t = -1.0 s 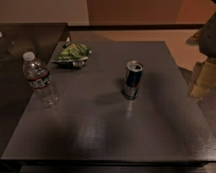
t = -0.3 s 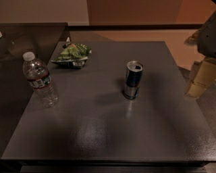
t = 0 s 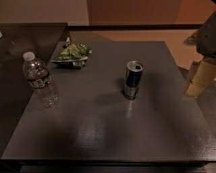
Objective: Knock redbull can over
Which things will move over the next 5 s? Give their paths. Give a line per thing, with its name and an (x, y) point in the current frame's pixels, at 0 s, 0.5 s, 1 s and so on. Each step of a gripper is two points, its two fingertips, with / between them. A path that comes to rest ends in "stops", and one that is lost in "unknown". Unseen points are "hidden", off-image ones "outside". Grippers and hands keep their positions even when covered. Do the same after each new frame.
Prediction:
blue and silver Red Bull can: (133, 80) (133, 80) (133, 80) (133, 80) (133, 80) (134, 79) (135, 75) (137, 72) (142, 67) (147, 67) (153, 71)
robot gripper with tan fingers: (187, 98)/(184, 43) (176, 97)/(179, 45) (160, 98)/(165, 48) (143, 97)/(148, 52) (133, 96)/(138, 56) (128, 92)/(133, 59) (129, 84)/(134, 59) (131, 76)/(136, 58) (134, 70)/(139, 57) (141, 73)/(144, 59) (147, 78)/(148, 62)

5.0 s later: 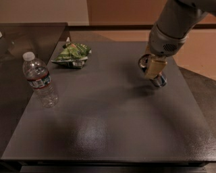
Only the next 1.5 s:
blue and silver Red Bull can: (153, 71) (154, 75) (149, 80) (145, 83)
robot gripper with tan fingers: (147, 78)/(148, 62) (149, 82)/(150, 66) (150, 91)/(147, 65) (151, 98)/(144, 63)

